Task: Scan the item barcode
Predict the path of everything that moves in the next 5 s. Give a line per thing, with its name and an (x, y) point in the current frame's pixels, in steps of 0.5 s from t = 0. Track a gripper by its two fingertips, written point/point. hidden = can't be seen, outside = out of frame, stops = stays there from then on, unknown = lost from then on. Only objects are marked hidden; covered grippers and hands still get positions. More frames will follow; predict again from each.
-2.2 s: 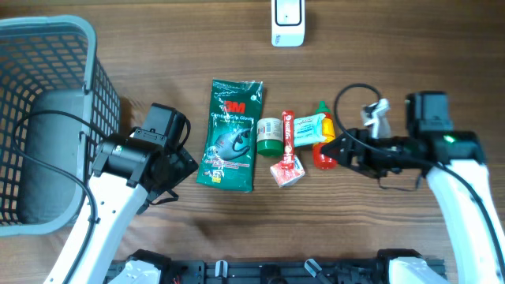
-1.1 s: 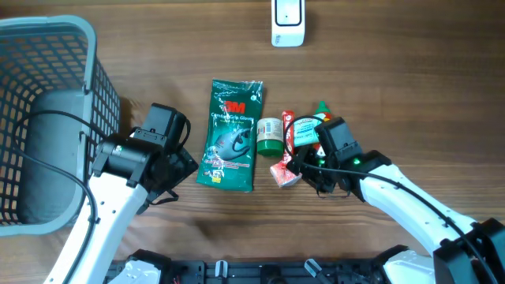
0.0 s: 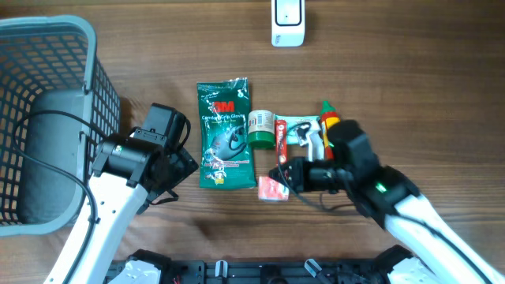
small red and white packet: (273, 189) (274, 189) (274, 189) (274, 189) (274, 189) (270, 176) (270, 177) (265, 184) (263, 204) (261, 222) (261, 223)
red Nescafe stick sachet: (281, 149) (281, 149) (281, 149) (281, 149) (281, 149) (279, 137) stops
robot's right gripper: (270, 174)/(270, 175) (276, 195)/(276, 195) (285, 183)/(303, 174) (283, 190)/(296, 198) (277, 191)/(294, 209) (274, 178)/(291, 198) (278, 184)/(279, 185) (272, 175)/(273, 175) (277, 205)/(278, 205) (272, 229)/(272, 229) (279, 247)/(279, 246)

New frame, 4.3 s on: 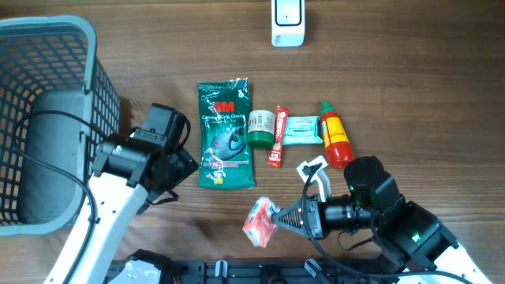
small red and white packet: (261, 222) (261, 223) (261, 224) (261, 225) (264, 176) (267, 126) (270, 87) hidden hidden hidden hidden
robot's right gripper: (274, 219)/(274, 219) (274, 240)/(274, 240) (280, 248)/(279, 247) (274, 209)/(274, 208) (268, 181)/(269, 180) (278, 154)/(279, 154) (293, 62)/(294, 62) (308, 1)/(308, 1) outside outside (435, 10)/(436, 9)

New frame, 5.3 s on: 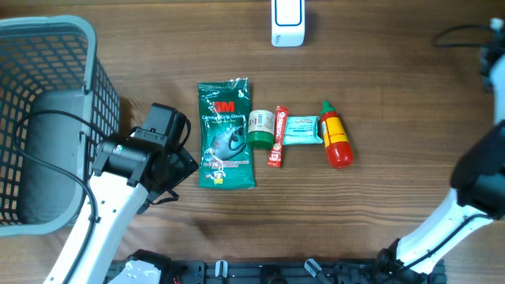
red sauce bottle with green cap: (336, 136) (336, 136) (336, 136) (336, 136) (336, 136) (337, 137) (330, 132) (311, 119) (303, 109) (304, 106) (301, 102)
robot's right gripper: outside outside (451, 60)/(483, 82) (346, 104)/(378, 114) (316, 142)/(349, 145) (322, 151)/(351, 155) (317, 158)/(337, 160) (299, 140)/(308, 139) (298, 133)/(297, 133) (299, 133)/(297, 134) (298, 132)/(297, 129)

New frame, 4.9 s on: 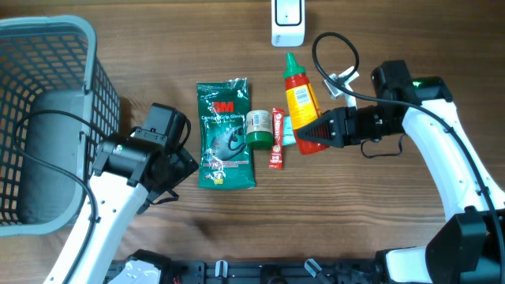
red sauce bottle with green cap: (304, 106) (288, 87) (273, 68) (290, 9) (311, 9) (359, 6) (376, 2) stops
robot's right gripper: (299, 133)/(297, 132) (296, 117)/(303, 105) (274, 89)/(288, 67) (296, 22)/(312, 2) (311, 21)/(322, 1) (317, 4)/outside (345, 16)/(381, 20) outside outside outside (366, 34)/(366, 34)

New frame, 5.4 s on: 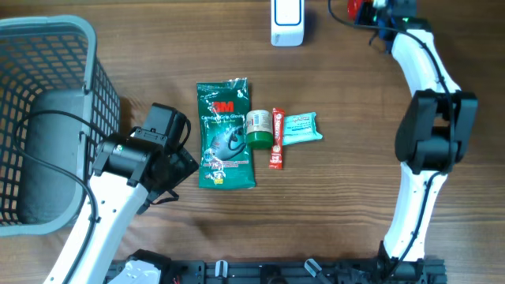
red sauce bottle with green cap: (377, 5) (377, 5) (385, 5) (393, 5) (403, 11) (412, 26) (415, 32) (413, 32) (413, 32) hidden hidden
robot's right gripper: (363, 4)/(364, 4) outside outside (361, 14)/(361, 14) (368, 10)/(403, 21) (427, 14)/(463, 24) (397, 28)/(430, 35) (399, 42)/(421, 47) (401, 49)/(417, 53) (491, 79)/outside outside

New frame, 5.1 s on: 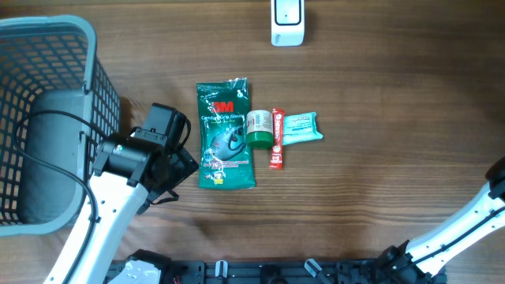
light teal wipes packet: (300, 129) (300, 129) (300, 129) (300, 128) (303, 134) (306, 158) (296, 154) (288, 130) (284, 114) (282, 107) (280, 92)
red Nescafe stick sachet: (277, 139) (277, 139) (277, 139) (277, 139) (276, 147) (266, 177) (264, 182) stops
robot's right gripper: outside outside (377, 43)/(411, 60) (300, 114)/(329, 121) (306, 125)/(307, 126) (326, 152)/(327, 153) (313, 162)/(314, 163) (297, 140)/(297, 141) (296, 124)/(296, 126) (295, 111)/(295, 111) (293, 70)/(293, 69)

